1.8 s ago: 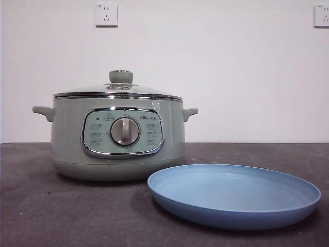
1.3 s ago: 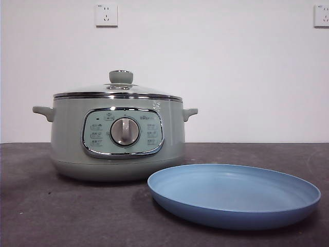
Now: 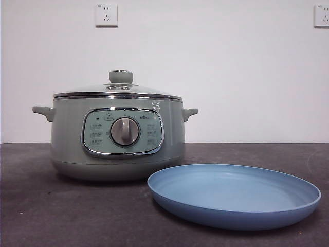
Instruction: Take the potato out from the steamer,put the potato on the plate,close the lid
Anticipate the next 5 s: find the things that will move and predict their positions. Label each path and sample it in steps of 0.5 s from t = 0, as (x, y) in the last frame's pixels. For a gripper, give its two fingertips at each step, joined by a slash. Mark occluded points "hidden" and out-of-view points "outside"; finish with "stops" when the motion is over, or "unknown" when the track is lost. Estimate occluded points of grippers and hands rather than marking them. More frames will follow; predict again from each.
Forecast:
glass lid with knob: (118, 89) (118, 89) (118, 89) (118, 89) (118, 89) (118, 89) (114, 79) (87, 28) hidden hidden hidden
left gripper: outside outside outside (83, 23)/(112, 4) (100, 58)/(130, 46) (110, 83)/(139, 79) (109, 70)/(131, 69) (93, 28)/(115, 27) outside outside outside
right gripper: outside outside outside outside outside outside outside outside (196, 0)/(228, 23) (123, 20)/(163, 52) (101, 67)/(145, 87)

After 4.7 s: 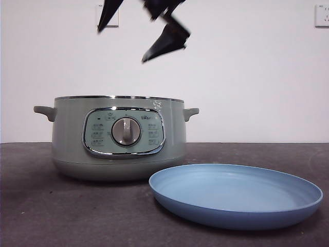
orange-brown potato: hidden hidden hidden hidden (179, 0) (217, 0) (232, 74) (229, 145) (225, 180) stops
right gripper: (99, 32)/(142, 63) (102, 88)/(147, 102) (103, 124)/(148, 127) (109, 112)/(141, 115) outside outside (204, 100)/(254, 99) (199, 145)/(248, 140) (195, 182)/(243, 175) (193, 167)/(244, 164) (207, 106)/(261, 114)

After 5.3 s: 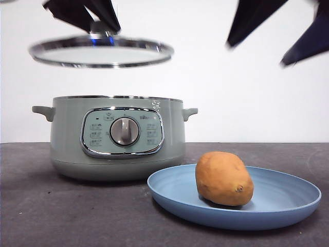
glass lid with knob: (101, 48) (118, 82) (118, 87) stops
left gripper: (95, 34)/(119, 32) (112, 72)/(133, 71) (113, 79)/(134, 78) (111, 82)/(138, 79) (81, 29)/(109, 16) outside outside outside outside outside outside

